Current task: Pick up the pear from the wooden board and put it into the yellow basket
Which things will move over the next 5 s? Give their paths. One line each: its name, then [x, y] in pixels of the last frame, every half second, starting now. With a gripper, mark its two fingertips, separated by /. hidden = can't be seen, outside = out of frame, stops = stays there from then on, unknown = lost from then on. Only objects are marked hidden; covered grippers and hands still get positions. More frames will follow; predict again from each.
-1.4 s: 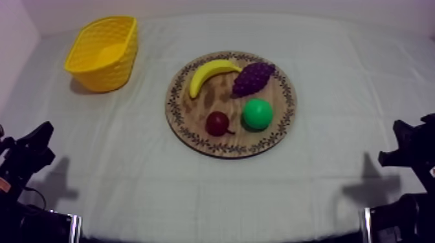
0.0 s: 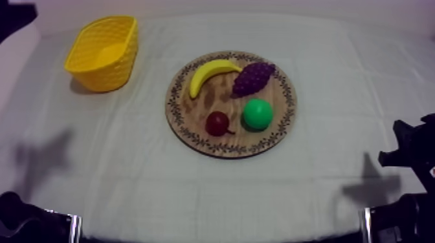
round green toy pear: [258, 114] [258, 114] [258, 114] [258, 114] [258, 114] [258, 114] [258, 114] [260, 113] [263, 112] [250, 71] [154, 25]
robot's left gripper: [32, 27]/[35, 25] [164, 25]/[169, 25] [222, 109]/[228, 112] [205, 110]/[256, 132] [200, 109]/[253, 127] [213, 103]/[262, 119] [231, 103]/[277, 116] [244, 107]/[282, 117] [245, 109]/[274, 116] [230, 72]/[264, 77] [136, 28]/[168, 22]

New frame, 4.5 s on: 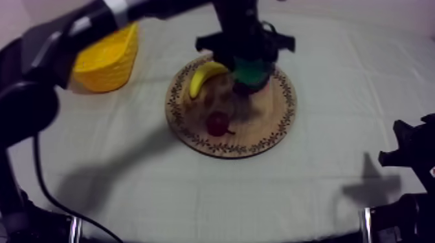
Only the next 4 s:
round green toy pear: [250, 71] [154, 25] [104, 28] [100, 50] [102, 57] [103, 59] [101, 64] stops
robot's left gripper: [230, 72]/[264, 77] [136, 28]/[168, 22] [87, 37]/[113, 29] [88, 54]/[111, 46] [89, 58]/[112, 51] [84, 30]/[88, 29] [45, 38]/[45, 38] [31, 106]/[31, 106] [47, 129]/[47, 129]

